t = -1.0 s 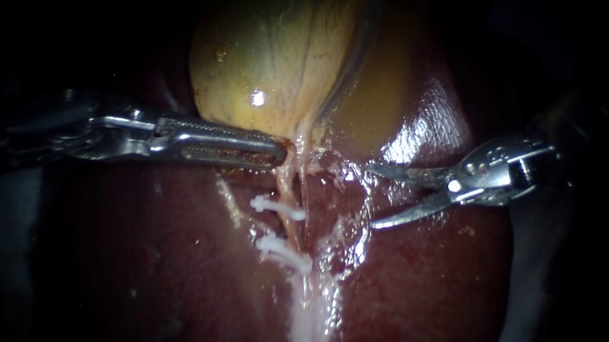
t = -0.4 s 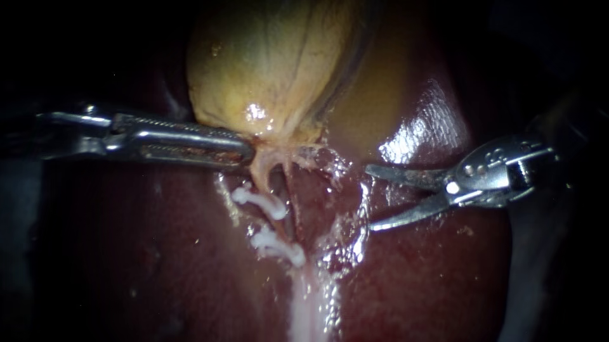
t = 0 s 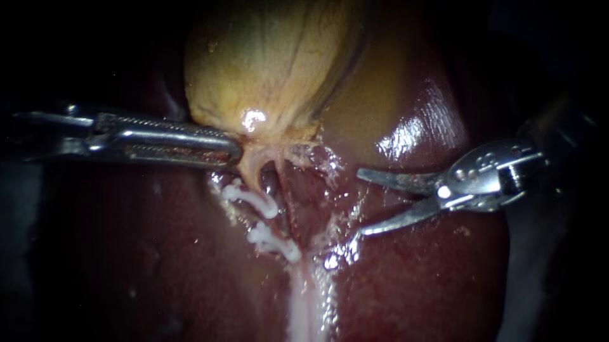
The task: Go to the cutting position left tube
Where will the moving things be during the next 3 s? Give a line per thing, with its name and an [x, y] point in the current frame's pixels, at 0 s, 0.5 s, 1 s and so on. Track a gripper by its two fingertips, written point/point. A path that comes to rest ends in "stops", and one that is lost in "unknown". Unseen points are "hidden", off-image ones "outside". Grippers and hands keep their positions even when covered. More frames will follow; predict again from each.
right gripper: [358, 173]/[361, 232] [305, 195]/[306, 253] [279, 199]/[276, 255] [259, 202]/[250, 251] [245, 205]/[230, 248] [233, 209]/[213, 247] [225, 213]/[199, 246]

